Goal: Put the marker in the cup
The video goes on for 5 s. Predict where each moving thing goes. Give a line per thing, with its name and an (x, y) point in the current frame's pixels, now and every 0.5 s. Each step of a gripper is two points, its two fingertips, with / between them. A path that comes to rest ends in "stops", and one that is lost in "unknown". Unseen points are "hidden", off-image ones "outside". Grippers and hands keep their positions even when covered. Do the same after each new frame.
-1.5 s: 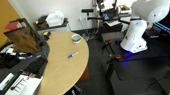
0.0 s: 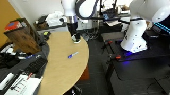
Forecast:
blue-capped marker: (73, 55) (73, 55) (73, 55) (73, 55) (73, 55) (73, 55) (73, 54) (73, 51) (73, 49) (71, 47) (71, 42)
gripper: (72, 36)/(77, 41) (69, 41)/(74, 46) (70, 44)/(75, 48) (68, 51)/(73, 56) (68, 53)/(72, 57) (70, 55)/(72, 57) (70, 55)/(70, 56) (69, 51)/(69, 52) (70, 48)/(69, 49) (68, 45)/(67, 45) (69, 38)/(67, 39)

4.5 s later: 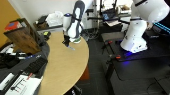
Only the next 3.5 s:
blue-capped marker: (71, 48) (71, 42) (73, 38) (74, 36) hidden hidden hidden hidden
gripper: (68, 45)/(67, 46) (68, 39)/(67, 40) (73, 34)/(72, 35) (74, 31)/(73, 31) (74, 29)/(72, 30) (73, 29)/(72, 29) (74, 32)/(73, 33) (76, 32)/(73, 33)

